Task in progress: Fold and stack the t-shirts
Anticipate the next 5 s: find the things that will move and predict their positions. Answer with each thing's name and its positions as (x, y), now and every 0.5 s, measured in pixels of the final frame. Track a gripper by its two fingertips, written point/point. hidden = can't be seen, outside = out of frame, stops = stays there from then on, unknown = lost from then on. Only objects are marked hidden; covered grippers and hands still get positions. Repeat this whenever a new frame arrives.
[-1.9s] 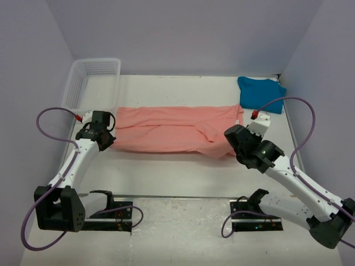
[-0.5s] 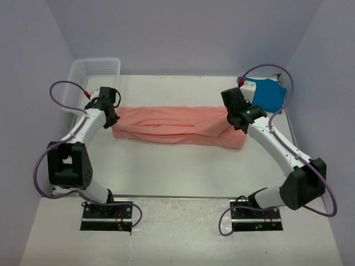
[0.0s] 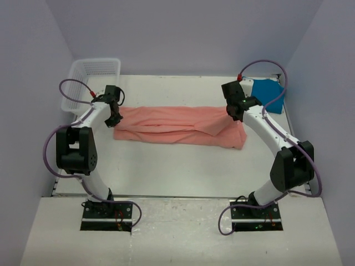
robot's left gripper: (113, 126)/(113, 126) (114, 123)/(115, 122) (118, 119)/(132, 115) (122, 121)/(136, 118) (134, 122)/(136, 121) (149, 131)/(149, 131) (155, 123)/(155, 123) (146, 115)/(146, 115) (141, 105)/(141, 105) (142, 112)/(142, 112) (142, 112)/(142, 112)
robot's right gripper: (240, 112)/(240, 112) (241, 110)/(241, 110) (237, 108)/(237, 108) (235, 99)/(238, 99) (229, 101)/(235, 102) (231, 105)/(231, 105) (230, 105)/(230, 105) (220, 108)/(229, 108) (213, 123)/(219, 123) (214, 130)/(217, 130) (212, 125)/(215, 125)

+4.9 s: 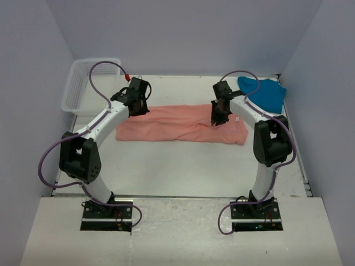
robot's left gripper: (142, 112)/(142, 112) (143, 112)/(143, 112) (143, 113)/(143, 113) (143, 113)/(143, 113) (143, 118)/(143, 118) (141, 121)/(141, 121) (146, 111)/(146, 111) (136, 108)/(136, 108) stops
robot's right gripper: (212, 125)/(215, 125) (211, 126)/(217, 126) (214, 129)/(215, 129) (212, 118)/(212, 118) (199, 109)/(214, 109) (212, 121)/(212, 121) (197, 127)/(197, 127) (160, 123)/(160, 123) (159, 139)/(159, 139) (160, 143)/(160, 143) (155, 134)/(155, 134)

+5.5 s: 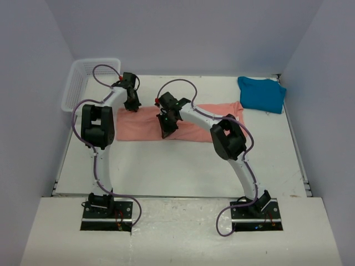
pink t-shirt: (183, 124) (183, 124) (183, 124) (182, 127) (179, 132) (175, 138) (175, 140) (175, 140) (175, 140) (172, 137) (158, 129)
robot's left gripper: (136, 111)/(136, 111) (136, 111)/(136, 111) (136, 111)/(136, 111) (136, 113)/(136, 113) (130, 131)/(130, 131) (130, 151)/(130, 151) (151, 120)/(151, 120) (187, 112)/(187, 112) (200, 111)/(200, 111) (196, 116)/(196, 116) (166, 100)/(166, 100)
robot's right gripper: (163, 137)/(163, 137) (168, 131)/(168, 131) (172, 137)/(172, 137) (175, 144)/(175, 144) (176, 147)/(176, 147) (185, 148)/(185, 148) (185, 130)/(194, 128) (209, 138)/(209, 138) (212, 142)/(212, 142) (214, 143)/(214, 143) (189, 154)/(191, 153)

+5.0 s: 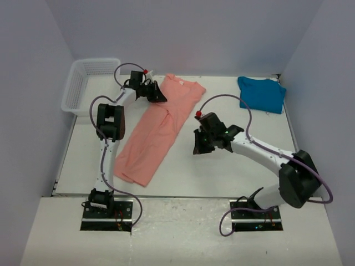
pink t-shirt: (159, 129) (155, 129) (155, 129) (155, 129) (154, 129) (154, 130) (154, 130) (154, 130) (156, 131) (163, 130) (171, 129)
robot's left gripper: (167, 101)/(167, 101) (159, 98)/(159, 98) (157, 97)/(157, 97) (158, 97)/(158, 97) (157, 97)/(157, 97) (155, 97)/(155, 97) (155, 100)/(155, 100) (155, 100)/(155, 100) (155, 100)/(155, 100) (159, 101)/(159, 101) (163, 101)/(163, 101)
robot's right gripper: (193, 153)/(194, 153) (157, 167)/(165, 163) (147, 179)/(154, 174) (144, 185)/(150, 178) (144, 185)/(148, 181) (147, 190)/(147, 190) (152, 188)/(152, 188) (131, 176)/(131, 176) (137, 181)/(137, 181) (157, 179)/(157, 179) (174, 175)/(174, 175)

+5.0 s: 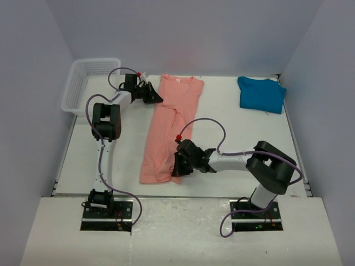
robot's left gripper: (163, 101)/(163, 101) (153, 98)/(153, 98) (155, 96)/(155, 96) (175, 85)/(175, 85) (182, 96)/(182, 96) (184, 108)/(184, 108) (186, 105)/(186, 105) (177, 98)/(184, 97) (170, 104)/(183, 103) (147, 137)/(162, 136) (143, 148)/(157, 147)
robot's right gripper: (174, 175)/(174, 175) (180, 178)/(180, 178) (178, 182)/(180, 182) (179, 178)/(191, 176) (194, 164)/(194, 164) (190, 165)/(190, 165) (179, 175)/(187, 173) (183, 181)/(191, 179) (191, 179)/(201, 178) (193, 177)/(202, 177) (187, 181)/(194, 182)

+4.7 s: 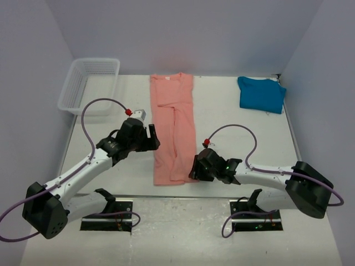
robot's left gripper: (144, 144)/(159, 143) (142, 152)/(155, 150) (140, 157)/(153, 156) (138, 160)/(151, 159) (140, 167)/(152, 165) (144, 178)/(155, 176) (151, 182)/(160, 181) (158, 183)/(159, 183) (156, 182)/(156, 182) (154, 183)/(154, 183) (153, 185)/(153, 185)
robot's right gripper: (189, 176)/(198, 177) (190, 182)/(193, 182) (187, 180)/(194, 181) (190, 179)/(194, 180) (192, 179)/(192, 179) (192, 179)/(192, 179) (192, 179)/(192, 179) (192, 179)/(192, 179) (195, 179)/(195, 179) (196, 181)/(196, 181) (197, 185)/(197, 185)

